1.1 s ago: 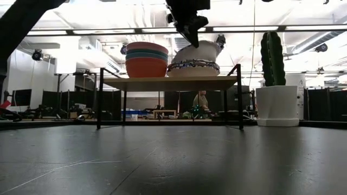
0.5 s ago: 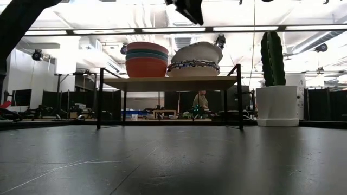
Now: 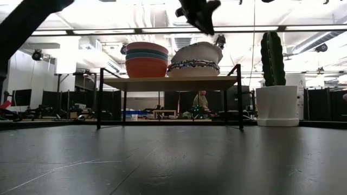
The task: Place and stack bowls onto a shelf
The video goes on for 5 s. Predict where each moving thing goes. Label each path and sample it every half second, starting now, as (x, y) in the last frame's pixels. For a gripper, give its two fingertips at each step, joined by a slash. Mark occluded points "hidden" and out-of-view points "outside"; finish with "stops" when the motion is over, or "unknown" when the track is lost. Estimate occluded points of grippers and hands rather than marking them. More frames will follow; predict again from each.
white bowl with patterned rim: (197, 56) (198, 57) (196, 61) (194, 65) stops
left gripper: (213, 35)/(208, 34) (209, 51)/(206, 49) (207, 52)/(204, 50) (205, 53)/(203, 52) (196, 41)/(194, 40) (185, 26)/(184, 25) (157, 28)/(156, 26) (119, 37)/(118, 34) (88, 33)/(87, 31) (81, 40)/(80, 38) (76, 35)/(75, 33)

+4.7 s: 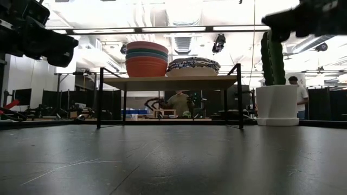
left gripper: (79, 43)/(78, 41) (74, 30)/(73, 28) (78, 39)/(77, 36) (80, 44)/(79, 42) stops
right gripper: (261, 21)/(262, 19) (272, 21)/(273, 18) (282, 20)/(283, 18) (288, 23)/(289, 20) (289, 29)/(290, 27) stops

